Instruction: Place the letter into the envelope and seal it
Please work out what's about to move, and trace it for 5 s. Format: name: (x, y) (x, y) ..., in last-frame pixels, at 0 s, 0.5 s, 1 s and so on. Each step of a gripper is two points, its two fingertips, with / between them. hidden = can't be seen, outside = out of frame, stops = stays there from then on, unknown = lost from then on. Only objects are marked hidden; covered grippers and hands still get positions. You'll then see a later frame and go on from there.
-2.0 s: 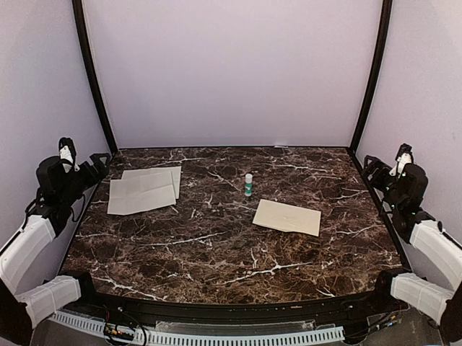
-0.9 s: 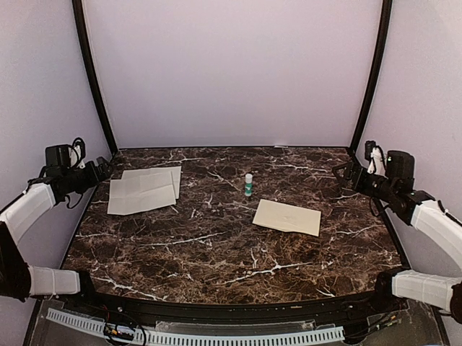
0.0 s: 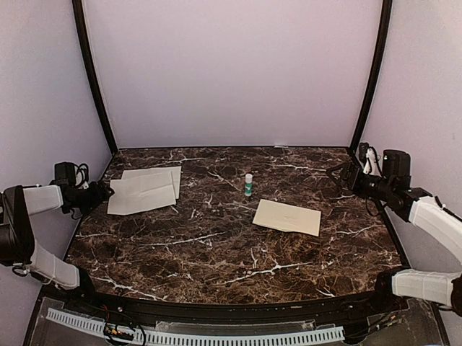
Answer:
white creased letter sheet: (142, 193) (142, 193) (145, 188) (149, 182) (152, 177) (203, 188) (240, 193) (244, 205) (250, 211) (254, 213) (256, 202)
robot's left gripper: (98, 204)/(113, 192) (108, 211)/(115, 204) (111, 210)/(113, 208) (105, 183)/(105, 183) (135, 153)/(135, 152) (188, 160)/(188, 160) (226, 175)/(226, 175) (229, 191)/(229, 192) (232, 199)/(232, 199) (231, 200)/(231, 200) (220, 178)/(227, 191)
robot's right gripper: (327, 171)/(344, 180) (333, 174)/(350, 182) (332, 176)/(349, 183) (331, 177)/(348, 184) (328, 168)/(339, 176) (305, 173)/(313, 176) (292, 170)/(297, 170) (284, 175)/(282, 172) (272, 185)/(266, 180) (271, 189)/(265, 186) (275, 188)/(274, 188)

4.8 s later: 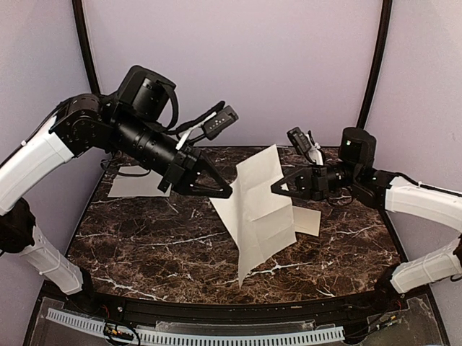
white creased letter sheet: (258, 210) (253, 184) (258, 182) (262, 180) (263, 181) (262, 182) (263, 183) (265, 185) (263, 186) (257, 187) (250, 188)
robot's left gripper: (230, 193)/(230, 194) (178, 150)/(193, 167) (205, 172)/(217, 184) (220, 181)/(225, 187) (231, 193)/(236, 198) (220, 179)/(226, 184) (224, 191)/(228, 196) (230, 190)/(230, 190) (228, 191)/(229, 191) (225, 195)/(225, 195) (217, 183)/(217, 183)
robot's right gripper: (272, 190)/(272, 190) (282, 166)/(282, 166) (293, 152)/(293, 152) (294, 162)/(294, 162) (295, 161)/(295, 161) (294, 160)/(294, 161) (298, 158)/(297, 158) (298, 161)/(298, 161) (296, 166)/(296, 167) (295, 171)/(295, 172) (304, 165)/(300, 173)

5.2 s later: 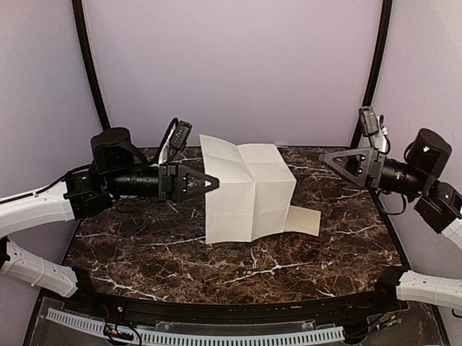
white creased letter sheet: (247, 189) (237, 216) (231, 242) (228, 247) (226, 244) (224, 240) (224, 235) (223, 233) (224, 235) (227, 235) (233, 236)
robot's left gripper: (218, 183)/(218, 183) (214, 202)/(214, 202) (210, 216)/(210, 215) (211, 217)/(211, 217) (210, 215)/(211, 211) (204, 214)/(204, 213) (204, 215)/(204, 215) (205, 216)/(205, 216) (207, 217)/(207, 217) (209, 217)/(209, 217) (206, 203)/(212, 205)
robot's right gripper: (323, 157)/(318, 158) (260, 204)/(262, 190) (234, 245)/(239, 225) (234, 238)/(236, 231) (237, 238)/(237, 237) (242, 227)/(242, 227) (242, 226)/(242, 225) (243, 228)/(243, 223) (238, 237)/(238, 233) (235, 243)/(235, 241) (236, 233)/(236, 233)

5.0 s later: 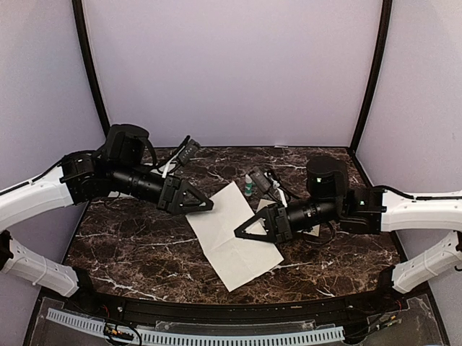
white creased letter sheet: (233, 236) (240, 202) (242, 191) (242, 187) (242, 184) (242, 183) (245, 192) (243, 210) (238, 229) (230, 235) (226, 237)
robot's left gripper: (206, 203)/(212, 205) (189, 179)/(195, 178) (208, 185)/(206, 186) (216, 188)/(215, 188) (216, 185)/(216, 185) (216, 183)/(216, 183) (214, 189)/(214, 188) (187, 161)/(196, 164) (219, 197)/(223, 206) (224, 210)/(226, 218) (223, 222)/(223, 222)
robot's right gripper: (236, 233)/(236, 233) (248, 195)/(248, 195) (250, 185)/(250, 185) (251, 182)/(251, 182) (273, 175)/(267, 174) (269, 192)/(267, 191) (267, 195)/(267, 195) (262, 201)/(262, 201) (251, 218)/(251, 218) (239, 221)/(239, 221) (237, 224)/(237, 224)

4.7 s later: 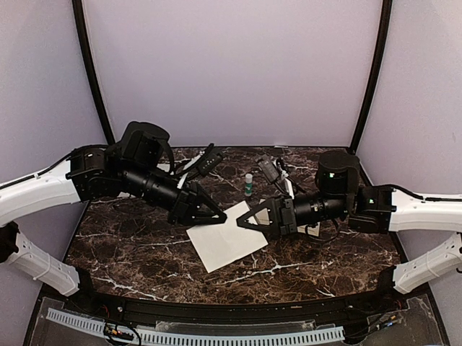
white creased letter sheet: (227, 236) (226, 237) (226, 241) (227, 248) (227, 250) (228, 250) (234, 246) (242, 242) (251, 237) (250, 209) (249, 183)
robot's left gripper: (224, 216)/(225, 220) (220, 223)/(220, 224) (220, 226)/(220, 226) (219, 232)/(219, 232) (220, 234)/(220, 235) (225, 233)/(224, 235) (220, 233)/(220, 238) (218, 235)/(218, 240) (214, 238)/(214, 239) (205, 201)/(208, 211) (217, 190)/(218, 195)
robot's right gripper: (238, 223)/(238, 223) (239, 218)/(242, 215) (252, 201)/(255, 192) (236, 211)/(235, 205) (231, 221)/(231, 220) (231, 221)/(231, 220) (242, 211)/(242, 211) (251, 209)/(251, 208) (257, 205)/(257, 205) (264, 190)/(264, 190) (276, 159)/(276, 159)

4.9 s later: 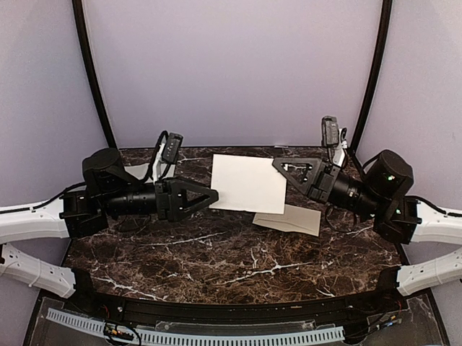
white creased letter sheet: (248, 183) (251, 181) (253, 187) (252, 213) (251, 235) (254, 221) (253, 195) (242, 190) (240, 188) (240, 188) (230, 190)
robot's left gripper: (215, 191)/(217, 196) (228, 192)/(227, 194) (230, 191)/(230, 191) (230, 221)/(230, 221) (228, 237)/(228, 237) (225, 218)/(229, 225) (216, 194)/(221, 196) (221, 191)/(221, 192) (223, 190)/(223, 190) (225, 192)/(225, 192) (222, 196)/(222, 196)
robot's right gripper: (275, 160)/(274, 160) (280, 155)/(280, 155) (282, 162)/(282, 164) (262, 172)/(272, 172) (249, 224)/(251, 220) (253, 216)/(253, 215) (259, 181)/(259, 181) (245, 180)/(245, 180) (244, 176)/(244, 176) (244, 177)/(244, 177) (255, 176)/(260, 172)

